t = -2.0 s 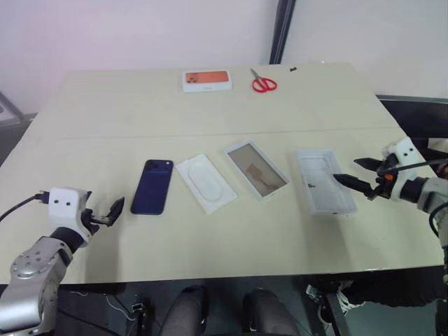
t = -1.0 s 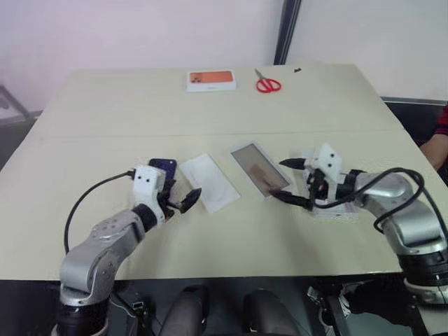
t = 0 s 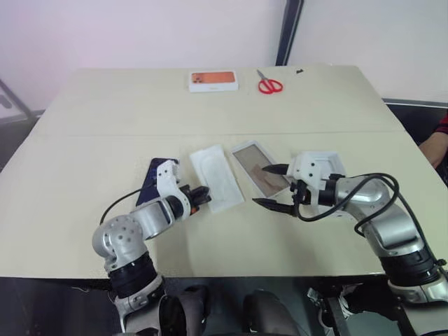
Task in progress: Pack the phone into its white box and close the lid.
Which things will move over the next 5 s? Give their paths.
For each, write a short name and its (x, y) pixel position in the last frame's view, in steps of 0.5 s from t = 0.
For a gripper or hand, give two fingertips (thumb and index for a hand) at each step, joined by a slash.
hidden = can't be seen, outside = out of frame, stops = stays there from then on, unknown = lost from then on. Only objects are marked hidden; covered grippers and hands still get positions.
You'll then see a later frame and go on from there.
white insert tray: (217, 178) (207, 168) (210, 158) (206, 160) (202, 162) (188, 153) (195, 152) (220, 161) (233, 177) (236, 180) (236, 180)
white box base with brown interior: (260, 170) (260, 170) (260, 170) (262, 170) (263, 171) (254, 176) (240, 179) stops
left gripper: (209, 188)/(211, 198) (199, 177)/(199, 184) (202, 166)/(201, 172) (197, 167)/(195, 173) (191, 168)/(189, 174) (178, 160)/(175, 165) (185, 159)/(182, 164) (211, 165)/(208, 169) (226, 171)/(224, 175) (194, 167)/(183, 165) (180, 183)/(161, 172)
right gripper: (252, 200)/(262, 169) (259, 193)/(271, 163) (272, 187)/(282, 161) (270, 194)/(276, 175) (268, 200)/(270, 188) (247, 204)/(249, 198) (227, 216)/(227, 198) (234, 208)/(236, 183) (250, 195)/(255, 171) (245, 168)/(247, 161) (233, 171)/(234, 168)
human hand: (419, 148)/(422, 160) (418, 146)/(422, 159) (419, 146)/(422, 159) (419, 146)/(422, 159) (419, 146)/(422, 159) (419, 146)/(422, 159) (415, 145)/(419, 158) (413, 144)/(418, 157) (412, 144)/(417, 156) (414, 146)/(419, 155) (420, 144)/(430, 154)

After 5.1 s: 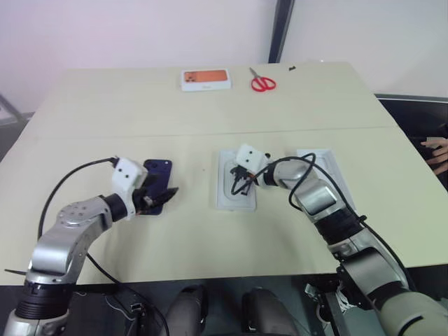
dark blue phone: (153, 187) (153, 187) (153, 187) (153, 187) (153, 187) (153, 187) (153, 187) (167, 189) (170, 190) stops
white insert tray: (236, 180) (236, 180) (236, 180) (227, 182) (213, 186) (212, 187) (211, 188) (213, 188) (214, 188) (216, 189) (218, 190)
white box base with brown interior: (237, 180) (237, 180) (236, 180) (227, 184) (213, 188) (212, 188) (211, 189) (213, 189) (214, 189) (216, 190) (218, 192)
left gripper: (178, 188)/(158, 175) (160, 188)/(132, 176) (179, 214)/(154, 191) (180, 218)/(156, 193) (169, 208)/(148, 191) (155, 193)/(143, 188) (141, 179)/(138, 185) (165, 183)/(161, 188) (174, 185)/(168, 190) (176, 186)/(170, 192) (177, 188)/(171, 193)
right gripper: (230, 173)/(231, 170) (223, 188)/(224, 176) (236, 219)/(237, 202) (225, 215)/(226, 210) (205, 214)/(206, 209) (186, 201)/(187, 197) (168, 189)/(169, 185) (182, 198)/(183, 177) (195, 201)/(196, 172) (198, 203)/(194, 176) (200, 207)/(190, 182)
human hand: (421, 144)/(432, 154) (444, 146)/(429, 156) (415, 122)/(406, 130) (378, 99)/(380, 105) (381, 102)/(384, 108) outside outside (434, 103)/(422, 85) (445, 95)/(438, 74) (439, 93)/(436, 79) (400, 95)/(389, 91)

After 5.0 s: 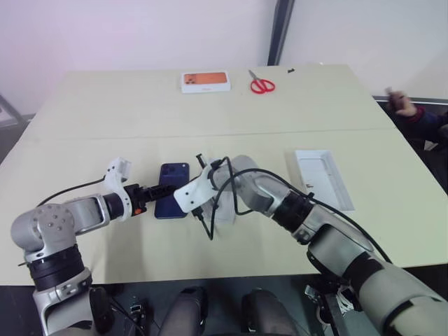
dark blue phone: (172, 191) (170, 191) (168, 190) (168, 190) (171, 187) (189, 187) (215, 190) (224, 189) (224, 191) (223, 193) (237, 191)
white insert tray: (218, 190) (219, 191) (220, 192) (221, 192) (222, 193) (223, 193) (223, 193) (223, 193) (223, 193) (223, 193) (237, 192)
white box base with brown interior: (218, 192) (219, 192) (220, 192) (221, 192) (222, 193) (223, 194) (223, 194) (223, 194) (223, 194) (223, 194) (237, 192)
left gripper: (177, 188)/(171, 193) (175, 185)/(170, 192) (173, 183)/(168, 190) (170, 184)/(165, 191) (163, 182)/(160, 189) (177, 182)/(175, 188) (205, 183)/(202, 189) (211, 183)/(208, 189) (203, 187)/(200, 191) (195, 190)/(193, 193) (216, 198)/(214, 201)
right gripper: (200, 207)/(190, 182) (198, 208)/(189, 183) (195, 209)/(188, 185) (194, 209)/(188, 186) (196, 203)/(193, 177) (213, 196)/(212, 175) (239, 189)/(239, 182) (252, 186)/(253, 184) (255, 185)/(256, 182) (258, 184)/(259, 181) (266, 189)/(266, 186)

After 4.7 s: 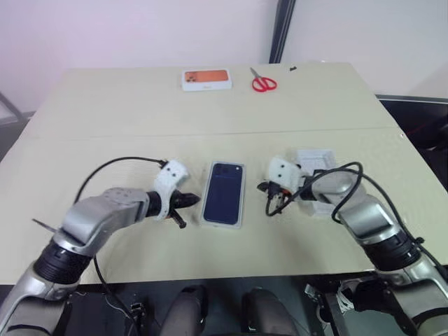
dark blue phone: (223, 193) (246, 190) (264, 189) (269, 189) stops
white insert tray: (223, 193) (246, 191) (264, 189) (269, 189) stops
white box base with brown interior: (223, 194) (246, 191) (264, 190) (269, 190) stops
white box lid with blue phone picture: (326, 182) (326, 182) (326, 182) (326, 182) (319, 180) (284, 168) (249, 157) (224, 163) (246, 177) (256, 186) (256, 191)
left gripper: (200, 198)/(198, 201) (226, 198)/(224, 201) (246, 198)/(244, 201) (244, 195)/(242, 198) (225, 190)/(223, 193) (214, 183)/(212, 186) (203, 175)/(201, 179) (204, 169)/(202, 172) (236, 177)/(234, 180) (241, 187)/(238, 190) (227, 199)/(225, 202)
right gripper: (257, 188)/(258, 186) (271, 190)/(272, 187) (284, 192)/(284, 189) (294, 189)/(299, 180) (297, 179)/(305, 169) (268, 170)/(275, 165) (240, 160)/(246, 161) (218, 162)/(224, 166) (251, 156)/(255, 161) (270, 163)/(273, 165) (279, 178)/(280, 176)

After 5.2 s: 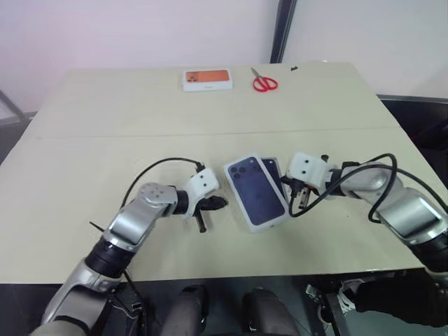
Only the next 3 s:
white box lid with blue phone picture: (256, 192) (267, 186) (267, 185) (269, 185) (270, 185) (272, 187) (273, 189)
left gripper: (228, 202)/(226, 204) (244, 185)/(242, 188) (244, 181)/(242, 183) (246, 183)/(244, 185) (246, 179)/(243, 181) (254, 164)/(252, 168) (262, 174)/(260, 177)
right gripper: (281, 181)/(281, 178) (286, 181)/(286, 178) (286, 180)/(286, 177) (287, 179)/(288, 177) (293, 176)/(295, 173) (294, 193)/(296, 190) (290, 214)/(292, 211)

